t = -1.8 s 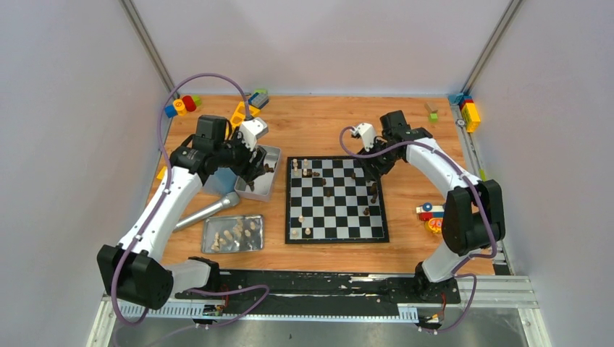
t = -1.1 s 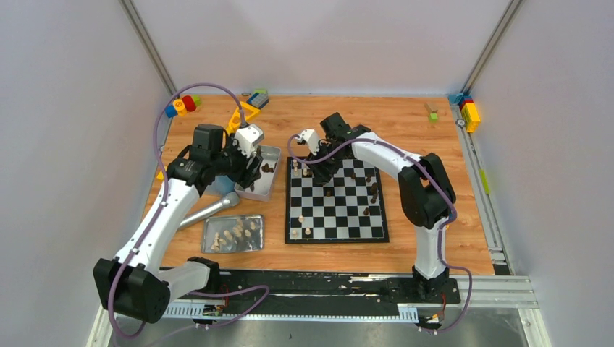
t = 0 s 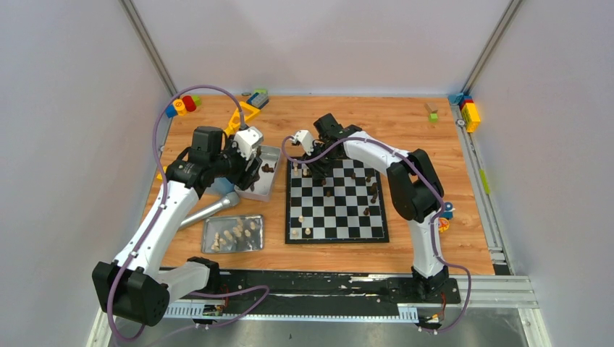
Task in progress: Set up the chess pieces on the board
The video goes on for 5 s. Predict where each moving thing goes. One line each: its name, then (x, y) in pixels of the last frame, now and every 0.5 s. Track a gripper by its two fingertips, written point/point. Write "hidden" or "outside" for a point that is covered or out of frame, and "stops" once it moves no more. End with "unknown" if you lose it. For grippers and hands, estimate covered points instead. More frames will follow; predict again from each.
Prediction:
tall dark chess piece: (316, 174) (316, 174) (318, 174) (332, 166) hidden hidden hidden hidden hidden (346, 185) (346, 188)
robot's left gripper: (244, 164)/(258, 177) (244, 164)/(258, 177) (245, 165)/(259, 179) (269, 179)/(277, 194) (296, 202)/(299, 215) (302, 213)/(303, 221) (303, 219)/(303, 220) (308, 222)/(308, 223) (306, 209)/(308, 226) (316, 174)/(318, 199) (336, 178)/(331, 201)
robot's right gripper: (315, 178)/(318, 174) (317, 177)/(318, 175) (320, 177)/(321, 175) (328, 167)/(330, 165) (347, 154)/(349, 152) (355, 158)/(357, 156) (356, 159)/(358, 157) (356, 160)/(358, 158) (359, 164)/(361, 162) (351, 185)/(352, 183) (346, 195)/(347, 193)

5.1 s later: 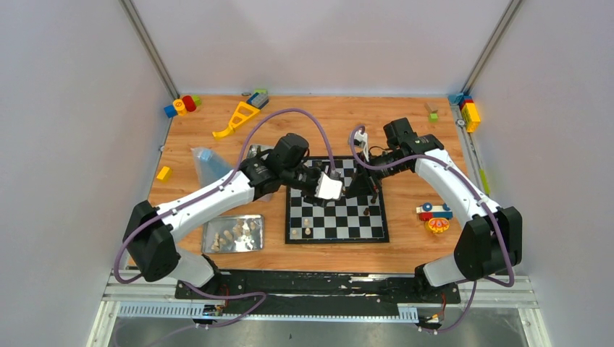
tall dark chess piece: (345, 190) (345, 190) (345, 190) (350, 179) (350, 171) (350, 170) (353, 167) (366, 169) (382, 180) (379, 203) (376, 209)
robot's left gripper: (340, 180)/(334, 201) (342, 186)/(338, 199) (341, 191)/(340, 196) (341, 182)/(341, 182) (346, 169)/(346, 169) (348, 169)/(348, 169) (347, 166)/(349, 171) (312, 144)/(324, 170) (278, 151)/(293, 175) (271, 153)/(287, 177) (268, 154)/(283, 179)
robot's right gripper: (346, 195)/(346, 193) (346, 196)/(346, 194) (346, 197)/(347, 195) (354, 176)/(358, 167) (354, 168)/(356, 161) (354, 166)/(354, 163) (354, 165)/(354, 164) (369, 162)/(370, 161) (384, 177)/(386, 175) (380, 205)/(382, 204) (377, 210)/(379, 208)

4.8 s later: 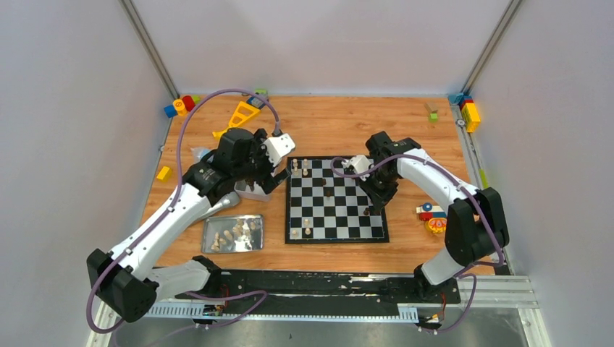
dark chess rook: (366, 211) (366, 211) (366, 211) (366, 211) (366, 211) (366, 211) (366, 211) (366, 211) (366, 212) (370, 221) (377, 230)
robot's right gripper: (378, 209)/(379, 207) (377, 210)/(378, 208) (376, 209)/(378, 207) (376, 208)/(377, 207) (373, 209)/(379, 202) (365, 201)/(371, 193) (362, 210)/(368, 201) (363, 213)/(369, 204) (364, 211)/(366, 209) (369, 222)/(371, 220) (375, 231)/(377, 228)

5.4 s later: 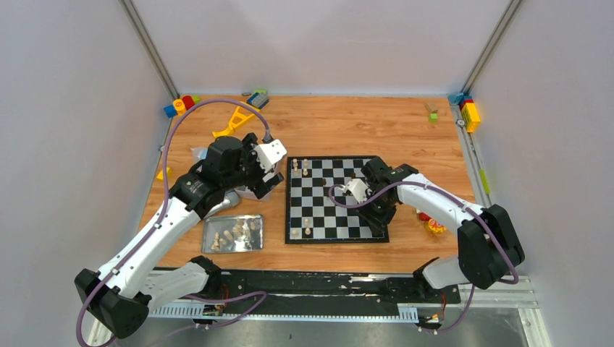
dark chess rook: hidden hidden (368, 178) (368, 178) (368, 177) (369, 167) stops
robot's right gripper: (374, 234)/(379, 226) (364, 190)/(374, 177) (363, 175)/(372, 166) (365, 177)/(372, 171) (368, 177)/(370, 176) (370, 162)/(372, 160) (368, 162)/(370, 160) (364, 162)/(373, 156) (352, 165)/(361, 157) (350, 176)/(355, 171) (353, 173)/(355, 172)

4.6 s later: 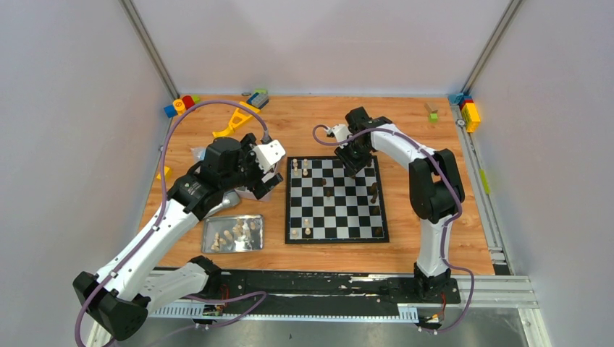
dark chess pawn: (353, 175) (354, 170) (360, 163) (360, 163) (360, 163) (360, 163) (360, 163) hidden hidden hidden hidden
dark chess pawn: (323, 181) (323, 181) (323, 181) (323, 181) (323, 181) (324, 181) (331, 181) (357, 171) stops
robot's right gripper: (351, 176)/(355, 172) (354, 170)/(355, 168) (358, 162)/(359, 160) (351, 163)/(361, 155) (324, 173)/(331, 164) (322, 183)/(327, 176) (329, 182)/(330, 180) (357, 172)/(359, 171) stops

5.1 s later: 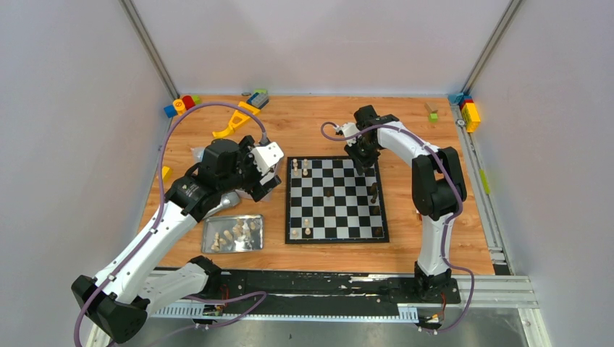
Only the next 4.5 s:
dark chess pawn: (328, 194) (328, 194) (328, 194) (328, 194) (331, 192) (345, 185) (359, 180) stops
robot's right gripper: (361, 173)/(362, 172) (358, 175)/(364, 170) (339, 174)/(347, 165) (327, 198)/(333, 188) (329, 195)/(330, 193) (348, 182)/(350, 180) (358, 180)/(360, 179) (362, 181)/(364, 179) (362, 182)/(364, 180) (354, 175)/(364, 167)

